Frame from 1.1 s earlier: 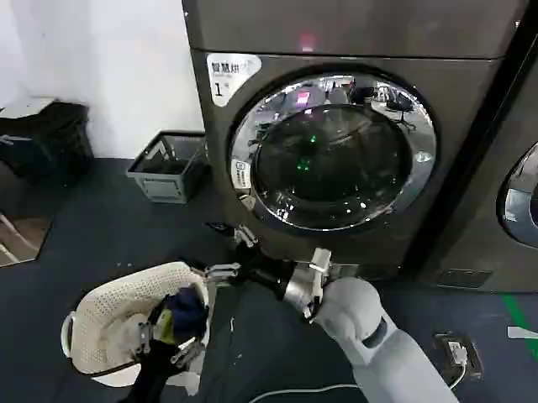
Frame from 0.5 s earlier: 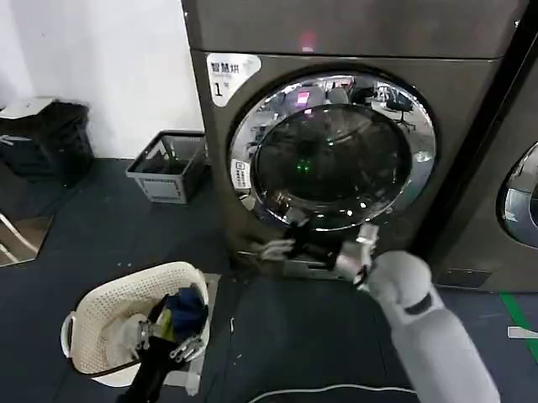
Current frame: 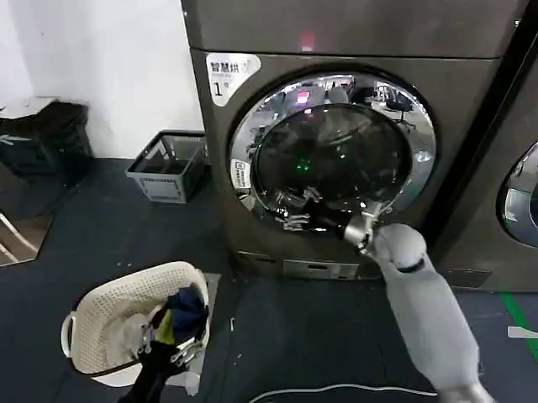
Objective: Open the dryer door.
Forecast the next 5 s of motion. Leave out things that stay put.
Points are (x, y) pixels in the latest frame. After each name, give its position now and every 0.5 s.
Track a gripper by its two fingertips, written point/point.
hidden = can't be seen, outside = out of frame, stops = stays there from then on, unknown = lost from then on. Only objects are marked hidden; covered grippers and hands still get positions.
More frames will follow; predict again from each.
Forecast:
round chrome-rimmed dryer door: (333, 153) (333, 153) (333, 153) (332, 156) (334, 170) (347, 192) (368, 216) (401, 238) (444, 254) (483, 257) (508, 248)
robot's left gripper: (169, 303)/(204, 313) (170, 307)/(205, 315) (171, 308)/(205, 316) (172, 305)/(206, 314) (153, 283)/(184, 287) (176, 267)/(203, 274) (241, 252)/(261, 268) (313, 246)/(331, 271) (376, 259)/(395, 290) (425, 255)/(449, 286) (463, 236)/(492, 268)
robot's right gripper: (271, 193)/(288, 171) (256, 187)/(272, 167) (243, 184)/(259, 164) (237, 194)/(250, 173) (251, 241)/(256, 212) (306, 299)/(306, 259) (423, 264)/(445, 235) outside outside outside outside

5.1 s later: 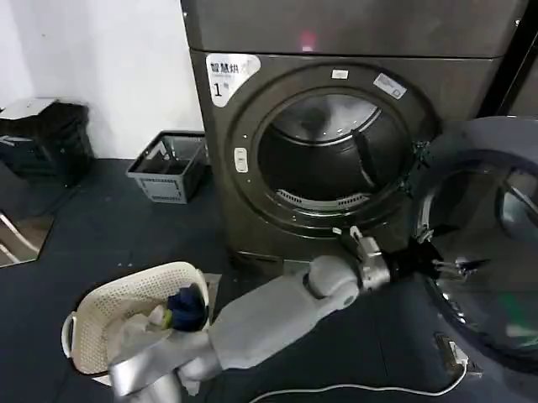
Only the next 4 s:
round chrome-rimmed dryer door: (513, 246) (517, 235) stops
robot's left gripper: (468, 230)/(498, 261) (435, 209)/(463, 235) (453, 172)/(489, 203) (311, 199)/(334, 226) (221, 248)/(236, 276) (136, 268)/(142, 299) (108, 289)/(107, 323) (102, 295)/(99, 329) (94, 294)/(89, 328)

